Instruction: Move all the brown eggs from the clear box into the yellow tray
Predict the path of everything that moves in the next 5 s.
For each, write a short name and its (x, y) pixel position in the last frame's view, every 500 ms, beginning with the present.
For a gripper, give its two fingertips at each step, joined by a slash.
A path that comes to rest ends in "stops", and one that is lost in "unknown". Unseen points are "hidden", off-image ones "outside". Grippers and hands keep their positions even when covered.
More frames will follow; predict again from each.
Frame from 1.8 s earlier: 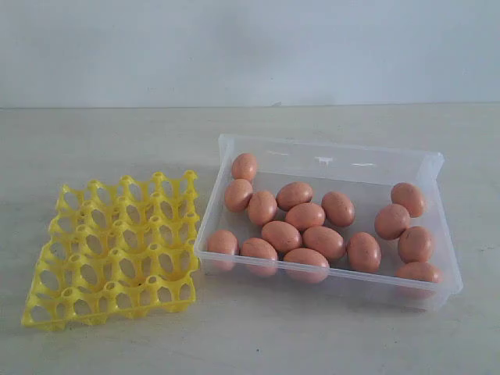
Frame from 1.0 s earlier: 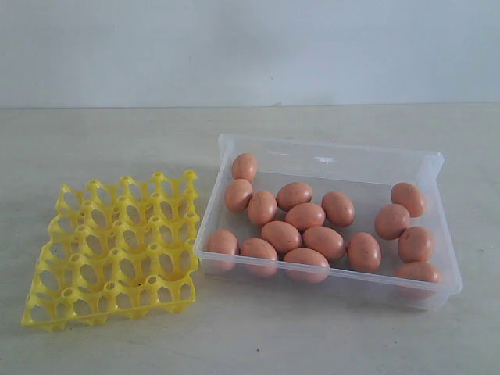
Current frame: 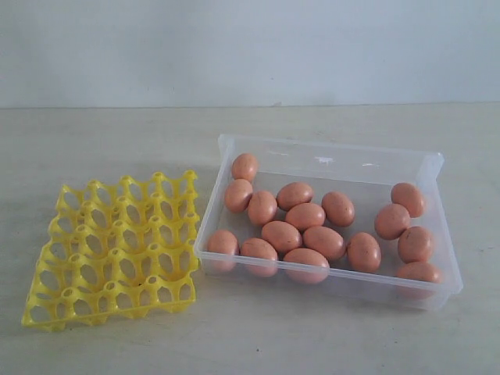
brown egg: (338, 209) (338, 209) (338, 209) (338, 209) (338, 209) (338, 209) (338, 209) (335, 211) (328, 213) (329, 215) (310, 191)
brown egg: (305, 216) (305, 216) (305, 216) (305, 216) (305, 216) (305, 216) (303, 216) (297, 216) (291, 213) stops
brown egg: (363, 252) (363, 252) (363, 252) (363, 252) (363, 252) (363, 252) (363, 252) (363, 252) (362, 252) (373, 255) (382, 258)
robot's right gripper: outside (407, 31)/(457, 13) (346, 166)/(379, 149) (329, 177)/(360, 158) (331, 184)/(362, 165) (326, 208)/(355, 190) (321, 211)/(349, 193) (323, 222)/(350, 204) (315, 218)/(343, 201) (311, 229)/(337, 215) (308, 207)/(334, 193)

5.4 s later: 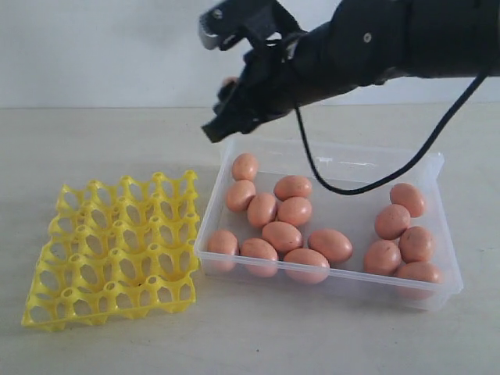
brown egg: (233, 93) (109, 103) (55, 130) (27, 152) (40, 165) (51, 178) (53, 173) (57, 171) (65, 177) (61, 179) hidden
robot's right gripper: (216, 114)/(244, 91) (90, 121)/(126, 98) (19, 141)/(57, 121) (6, 166)/(41, 148) (25, 179)/(58, 162) (32, 187)/(64, 170) (39, 183)/(70, 167) (36, 178)/(67, 163) (47, 186)/(78, 171) (44, 188)/(75, 174) (42, 192)/(78, 174)

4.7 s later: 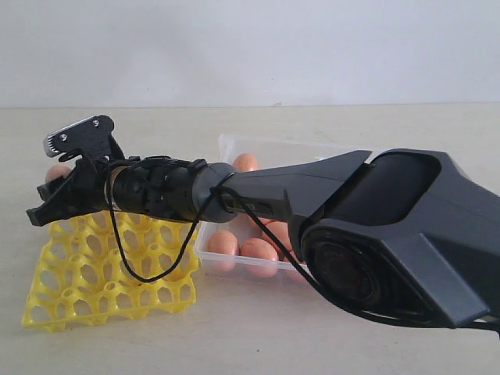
brown egg: (60, 180) hidden (69, 198) stops
brown egg: hidden hidden (330, 245) (330, 245) (330, 245) (330, 245) (332, 246) (333, 251) (329, 234) (257, 136) (153, 126)
robot's right gripper: (42, 189)/(73, 174) (42, 192)/(78, 173) (176, 142)/(210, 121) (291, 199)/(315, 164) (319, 213)/(337, 176) (324, 236)/(346, 201) (321, 258)/(342, 224) (321, 269)/(341, 234) (326, 265)/(342, 235) (250, 143)/(278, 119) (124, 138)/(156, 112)

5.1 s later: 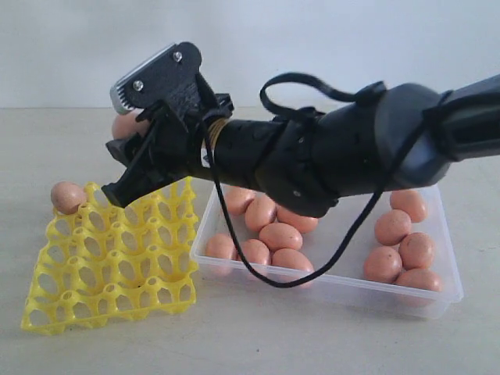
brown egg: (131, 130) (101, 138) (71, 151) (73, 173) (81, 177) (89, 176) (91, 174) (88, 171) (92, 174) (93, 179) (92, 184)
robot's right gripper: (113, 148)/(146, 124) (82, 152)/(115, 130) (49, 170)/(82, 149) (56, 188)/(87, 168) (71, 182)/(101, 163) (77, 180)/(106, 162) (76, 187)/(105, 169) (71, 181)/(100, 163) (74, 186)/(102, 168) (76, 192)/(105, 176) (73, 196)/(106, 176)

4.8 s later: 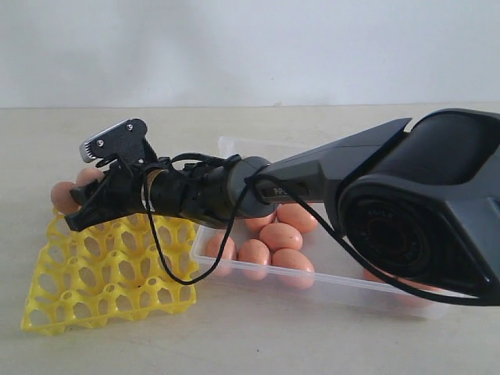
brown egg: (91, 183) (94, 186) (97, 190) (99, 194) stops
brown egg: (297, 218) (297, 218) (297, 218) (297, 218) (297, 218) (297, 218) hidden hidden hidden hidden (210, 108)
brown egg: hidden hidden hidden (296, 195) (296, 195) (296, 195) hidden hidden hidden hidden (296, 207)
robot's right gripper: (76, 193)/(105, 177) (75, 198)/(109, 177) (67, 178)/(101, 156) (101, 114)/(139, 92) (251, 151)/(281, 119) (300, 225)/(320, 185) (297, 219)/(311, 180) (290, 228)/(303, 190) (292, 232)/(302, 201) (291, 211)/(305, 181) (190, 108)/(221, 84)

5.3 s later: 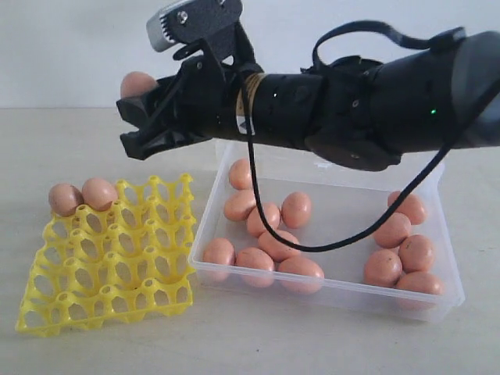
brown egg: (140, 91) (118, 139) (118, 156) (122, 164) (125, 171) (121, 171) (120, 174) (122, 178) (125, 183) (129, 190) (131, 191)
brown egg: (296, 209) (308, 215) (316, 229) (324, 245) (330, 257) stops
robot's right gripper: (122, 108)/(157, 88) (107, 165)/(137, 145) (92, 171)/(120, 152) (100, 186)/(126, 168) (114, 182)/(139, 164) (110, 181)/(135, 163) (106, 183)/(132, 166) (112, 188)/(137, 170) (107, 187)/(132, 169) (109, 192)/(140, 170) (123, 131)/(157, 110)

